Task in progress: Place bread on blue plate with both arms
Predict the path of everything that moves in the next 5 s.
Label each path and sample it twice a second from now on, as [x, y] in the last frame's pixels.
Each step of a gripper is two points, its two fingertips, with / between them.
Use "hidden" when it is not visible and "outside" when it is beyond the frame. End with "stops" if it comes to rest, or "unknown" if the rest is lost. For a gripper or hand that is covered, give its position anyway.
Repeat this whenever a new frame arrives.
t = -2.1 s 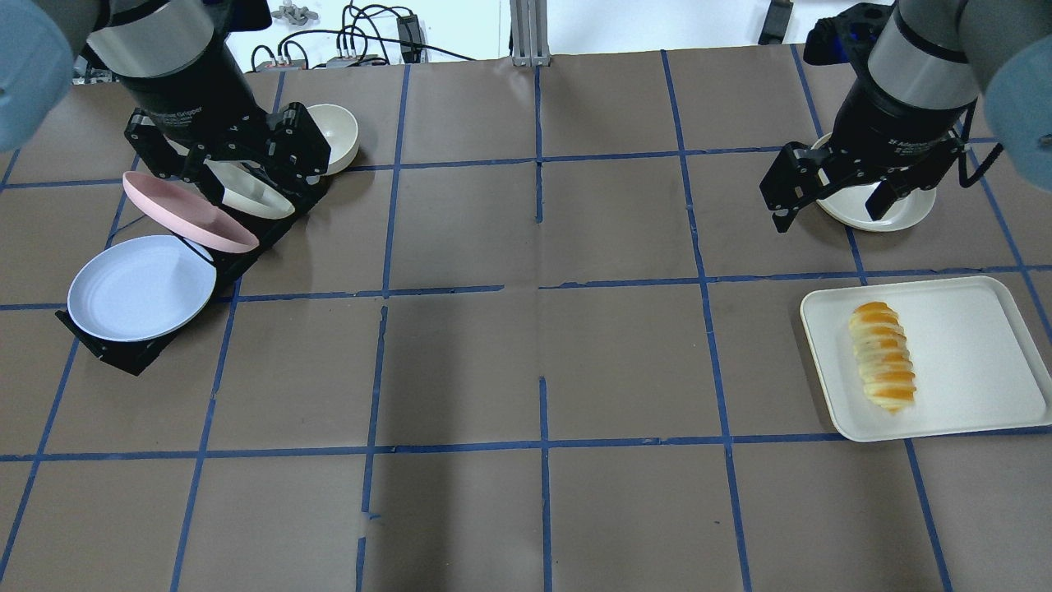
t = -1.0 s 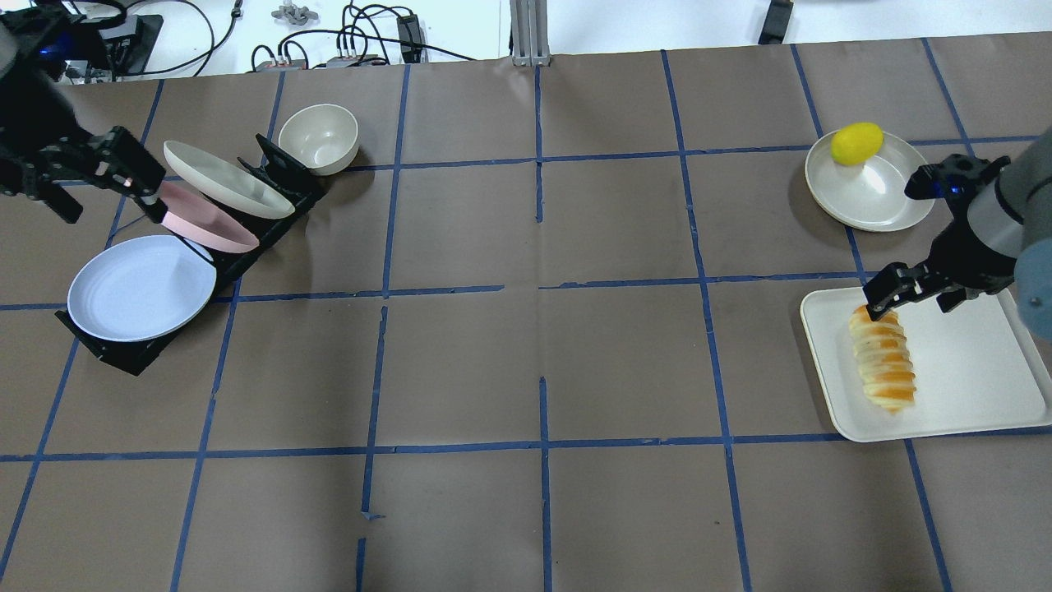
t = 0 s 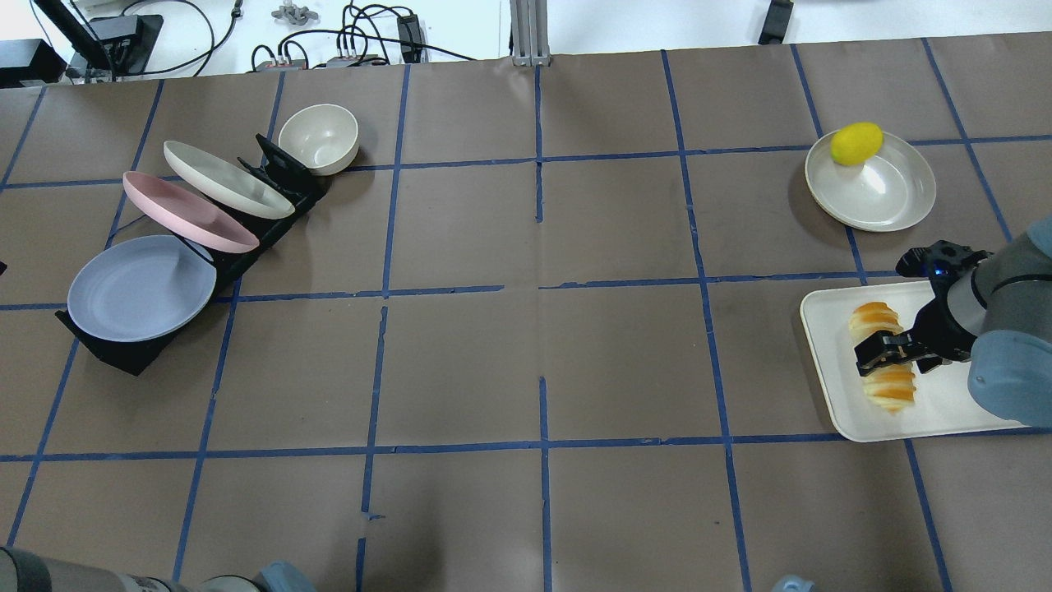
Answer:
bread loaf: [883, 357] [883, 356] [885, 352] [895, 345] [905, 324] [907, 287] [850, 267] [787, 271] [780, 263] [782, 252] [782, 249]
blue plate: [141, 288] [141, 288] [141, 288] [142, 288] [141, 288] [134, 284] [128, 287] [111, 295] [122, 295] [195, 281] [319, 262]
robot's left gripper: outside outside/[40, 278] [57, 275]/[96, 277] [93, 281]/[122, 282] [101, 279]/[110, 280] [84, 263]/[86, 263] [81, 265]/[82, 265] [67, 274]/[68, 274] [60, 279]/[62, 279] [118, 258]/[120, 257] [266, 232]/[269, 232]
robot's right gripper: [863, 368]/[919, 366] [857, 367]/[912, 365] [866, 362]/[903, 359] [889, 352]/[899, 351] [906, 346]/[914, 345] [914, 306]/[923, 306] [848, 278]/[859, 277] [775, 286]/[786, 285] [772, 282]/[783, 280] [777, 261]/[788, 259] [776, 264]/[787, 262]

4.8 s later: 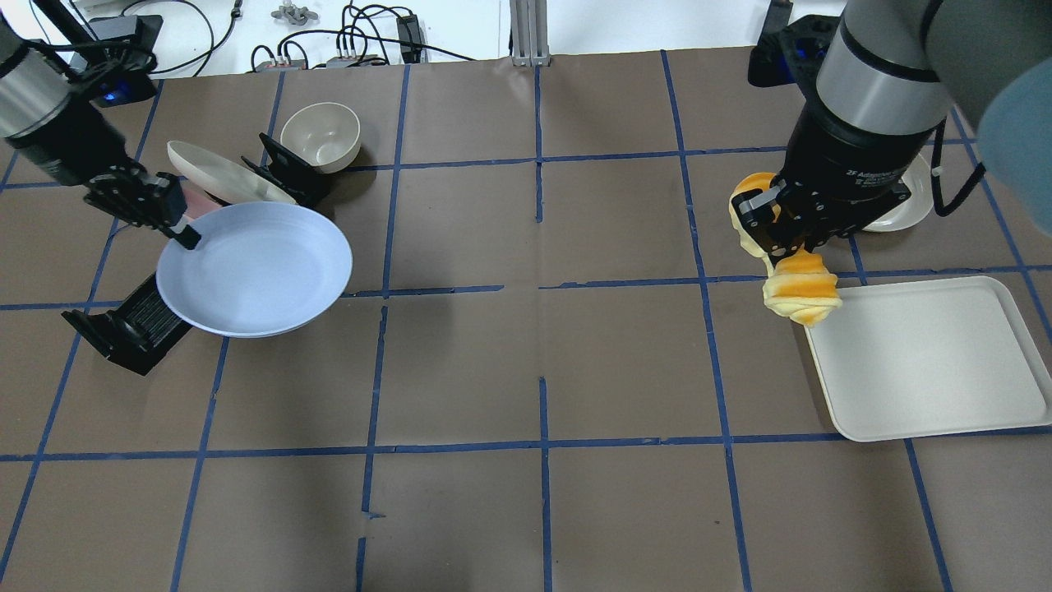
bread loaf: [782, 248] [782, 249] [782, 250] [768, 245] [706, 242] [631, 240] [577, 240] [556, 251] [549, 260] [535, 269] [528, 271]
blue plate: [255, 270] [398, 252] [512, 249] [539, 269] stops
robot's left gripper: [192, 244]/[195, 244] [356, 219]/[359, 219] [460, 222]/[463, 223] [485, 243]/[488, 243] [435, 223]/[468, 224] [301, 208]/[368, 213] [238, 177]/[320, 181] [245, 178]/[330, 178] [240, 188]/[325, 187] stops
robot's right gripper: [777, 263]/[787, 261] [776, 264]/[786, 263] [775, 265]/[786, 263] [764, 261]/[774, 259] [721, 246]/[730, 245] [623, 237]/[631, 236] [573, 239]/[580, 238] [550, 253]/[556, 253] [547, 259]/[554, 259] [527, 271]/[560, 270] [517, 263]/[576, 263]

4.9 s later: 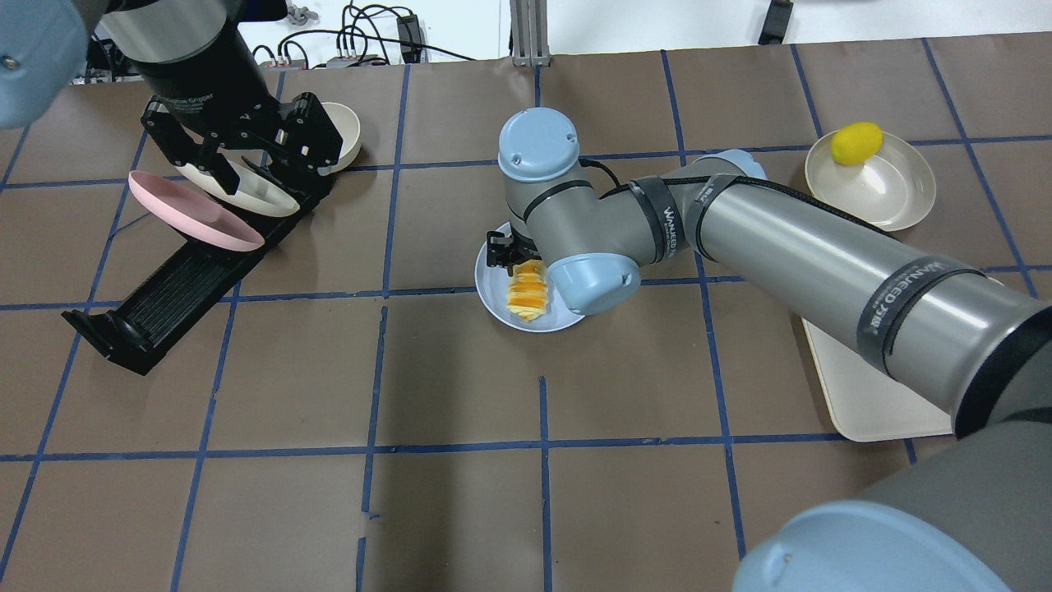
robot's left gripper: [240, 188]/[325, 188] [240, 189]/[325, 188] [242, 191]/[327, 191] [252, 176]/[334, 175] [248, 197]/[330, 196] [238, 207]/[323, 202] [229, 166]/[315, 160] [247, 166]/[329, 165] [233, 177]/[317, 176] [246, 174]/[326, 174] [246, 174]/[326, 174]
robot's right gripper: [516, 267]/[574, 266] [546, 223]/[608, 222] [627, 177]/[698, 170] [667, 185]/[748, 175] [691, 202]/[778, 190] [696, 225]/[785, 213] [706, 239]/[796, 227] [734, 230]/[825, 224] stops

